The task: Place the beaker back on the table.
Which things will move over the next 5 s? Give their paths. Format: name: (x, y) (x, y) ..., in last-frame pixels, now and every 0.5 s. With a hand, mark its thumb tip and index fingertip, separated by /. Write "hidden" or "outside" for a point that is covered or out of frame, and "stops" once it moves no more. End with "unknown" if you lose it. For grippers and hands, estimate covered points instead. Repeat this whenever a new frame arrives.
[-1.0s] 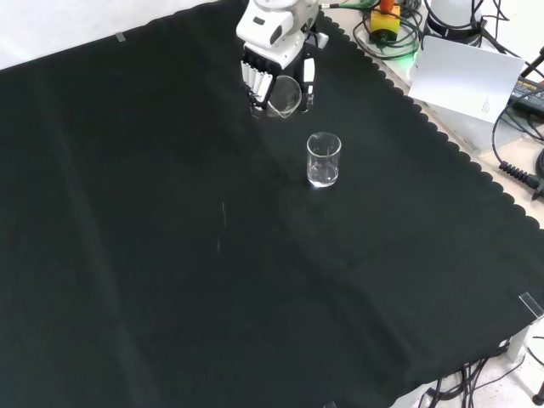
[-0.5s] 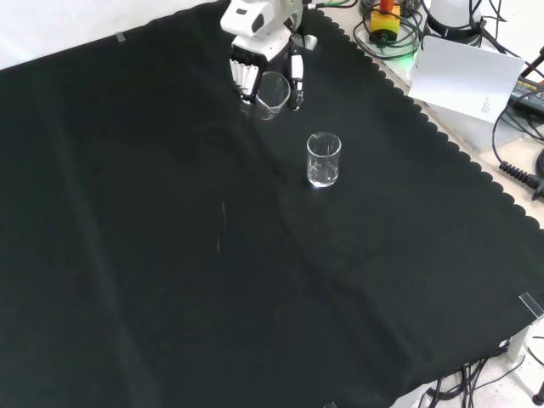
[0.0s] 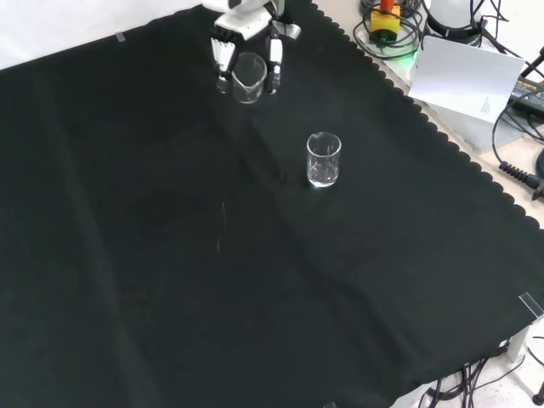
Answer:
clear glass beaker with spout: (248, 78) (240, 94) (237, 120) (229, 129) (226, 137) (224, 145) stops
five-fingered robot hand: (273, 90)/(223, 88) (264, 105)/(215, 104) (262, 128)/(213, 130) (253, 137)/(204, 137) (250, 144)/(201, 145) (247, 152)/(199, 152) (246, 155)/(198, 156) (246, 154)/(199, 154) (245, 152)/(197, 153) (243, 144)/(194, 146) (245, 120)/(188, 116)

